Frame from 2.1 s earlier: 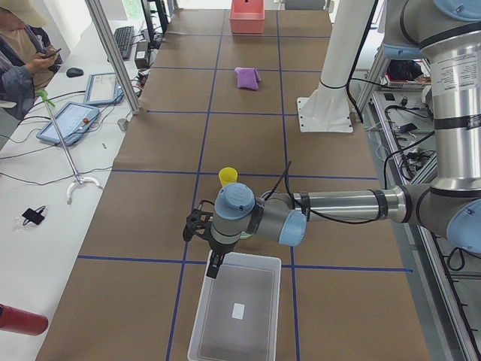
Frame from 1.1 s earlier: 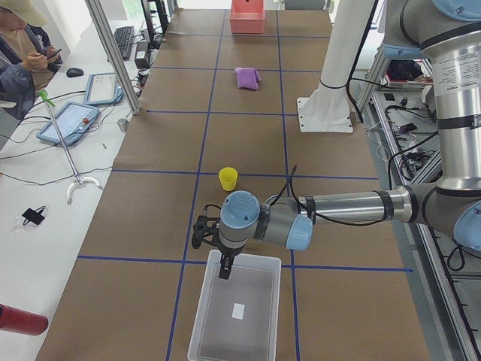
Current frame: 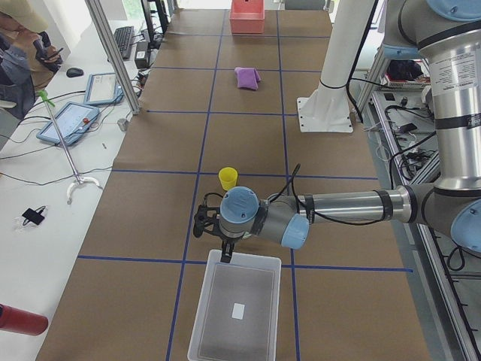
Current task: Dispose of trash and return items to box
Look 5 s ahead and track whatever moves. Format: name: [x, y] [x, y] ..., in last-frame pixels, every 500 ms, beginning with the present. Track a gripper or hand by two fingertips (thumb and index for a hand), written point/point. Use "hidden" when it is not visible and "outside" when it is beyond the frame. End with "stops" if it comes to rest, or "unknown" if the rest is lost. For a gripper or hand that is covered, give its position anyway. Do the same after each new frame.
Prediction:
pale green bowl: [242, 223] [242, 223] [242, 223] [242, 223] [242, 223] [242, 223] [242, 220] [243, 217] [242, 215] [237, 224] [230, 252]
hand on the left: [35, 35]/[40, 37] [27, 32]/[30, 31] [28, 33]/[33, 33] [21, 29]/[24, 27] [19, 31]/[20, 27] [57, 60]/[62, 62] [65, 64]/[71, 66] [71, 67]/[78, 70] [74, 69]/[82, 71] stops
hand on the right: [53, 50]/[59, 54] [53, 50]/[59, 55] [54, 50]/[59, 55] [55, 42]/[59, 47] [56, 35]/[60, 40] [60, 45]/[64, 51] [66, 44]/[70, 49] [72, 41]/[76, 48] stops
robot's left gripper: [224, 254]/[229, 227] [221, 250]/[228, 225] [218, 241]/[223, 216] [219, 227]/[223, 205] [227, 227]/[232, 209] [231, 243]/[238, 225] [232, 244]/[238, 228] [236, 236]/[236, 234] [238, 221]/[239, 220] [231, 236]/[231, 235] [217, 267]/[218, 266]

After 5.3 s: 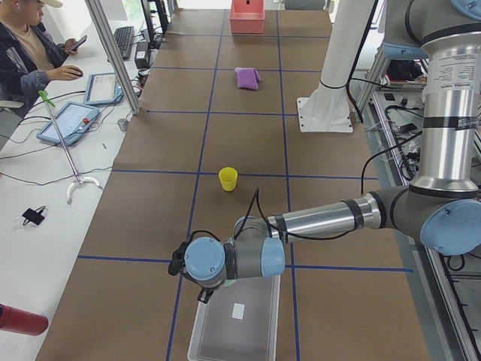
pale green bowl: [225, 271] [231, 284] [237, 298] [240, 307] [240, 313] [240, 319] [241, 323] stops
robot's left gripper: [217, 289]/[217, 288] [234, 319]/[235, 318] [236, 326]/[237, 325] [236, 330]/[236, 329] [239, 335]/[239, 334] [237, 340]/[237, 339] [233, 342]/[235, 334] [210, 323]/[219, 296] [200, 257]/[206, 231] [206, 202]/[210, 182] [216, 186]/[218, 170]

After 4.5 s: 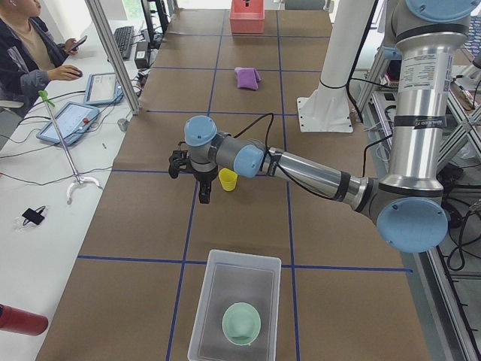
yellow cup: [228, 179] [228, 179] [228, 179] [228, 179] [228, 178] [229, 177] [227, 187] [220, 214] [218, 239] [224, 264] [227, 273]
robot's left gripper: [206, 203]/[210, 183] [216, 186]/[218, 170] [218, 189]/[221, 173] [224, 195]/[226, 179] [227, 193]/[229, 181] [228, 185]/[228, 184] [224, 182]/[224, 181] [211, 216]/[211, 216] [213, 265]/[213, 264] [220, 283]/[220, 282] [221, 288]/[221, 288]

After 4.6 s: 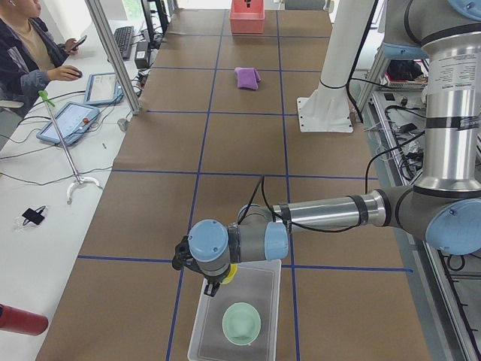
yellow cup: [225, 271] [228, 274] [231, 277] [233, 280] stops
robot's left gripper: [220, 286]/[220, 285] [221, 288]/[221, 287] [227, 289]/[227, 288] [230, 289]/[230, 288] [231, 291]/[232, 287] [221, 286]/[229, 260] [216, 230]/[221, 205] [221, 182]/[223, 161] [220, 175]/[223, 155] stops
robot's right gripper: [249, 10]/[247, 5] [249, 11]/[247, 5] [250, 11]/[247, 5] [250, 11]/[247, 5] [250, 11]/[247, 5] [250, 11]/[247, 5] [246, 13]/[244, 8] [241, 31]/[240, 27] [241, 51]/[242, 47] [239, 68]/[243, 64] [243, 75]/[248, 70]

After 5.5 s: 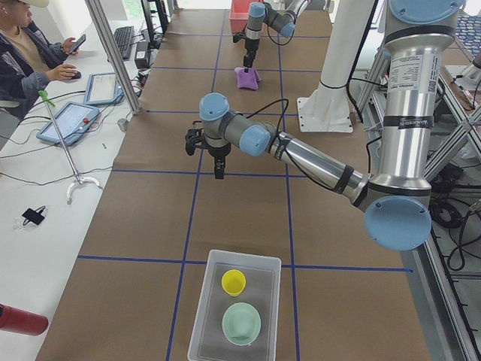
purple cloth: [247, 78] [248, 78] [248, 61] [247, 33] [247, 7] [252, 5] [250, 10] [248, 14] stops
hand on the left: [71, 70]/[77, 69] [57, 59]/[62, 60] [44, 56]/[49, 58] [32, 58]/[38, 60] [20, 60]/[27, 61] [15, 61]/[22, 57] [10, 62]/[16, 58] [7, 63]/[12, 59] outside outside outside
hand on the right: [74, 39]/[78, 47] [59, 39]/[64, 46] [50, 44]/[55, 50] [46, 52]/[51, 59] [42, 60]/[47, 68] [46, 72]/[51, 78] [44, 61]/[49, 67] [40, 50]/[44, 57] [31, 46]/[34, 53] [35, 65]/[35, 72] [40, 83]/[35, 91]
robot's left gripper: [221, 178]/[223, 158] [221, 179]/[223, 159] [221, 180]/[223, 160] [222, 182]/[224, 161] [223, 183]/[224, 162] [223, 184]/[224, 164] [223, 184]/[224, 163] [222, 185]/[223, 164] [219, 191]/[222, 171] [218, 210]/[226, 189] [220, 244]/[228, 219]
robot's right gripper: [246, 74]/[249, 71] [249, 73]/[249, 72] [245, 55]/[245, 55] [241, 22]/[241, 22] outside outside outside [250, 1]/outside outside [236, 8]/[237, 2] [239, 16]/[239, 11]

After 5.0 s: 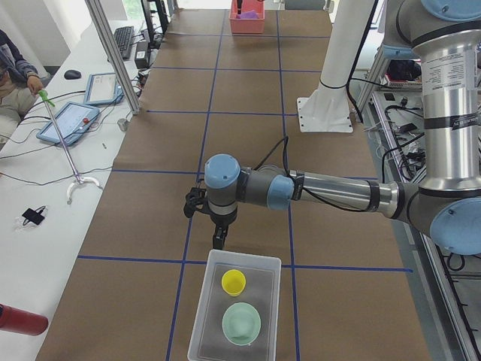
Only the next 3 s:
hand on the right: [41, 85]/[35, 93] [47, 80]/[43, 88] [50, 77]/[47, 85] [50, 76]/[47, 85] [47, 75]/[44, 84] [38, 75]/[36, 84] [29, 74]/[28, 82]
robot's left gripper: [220, 247]/[227, 222] [223, 255]/[227, 229] stops

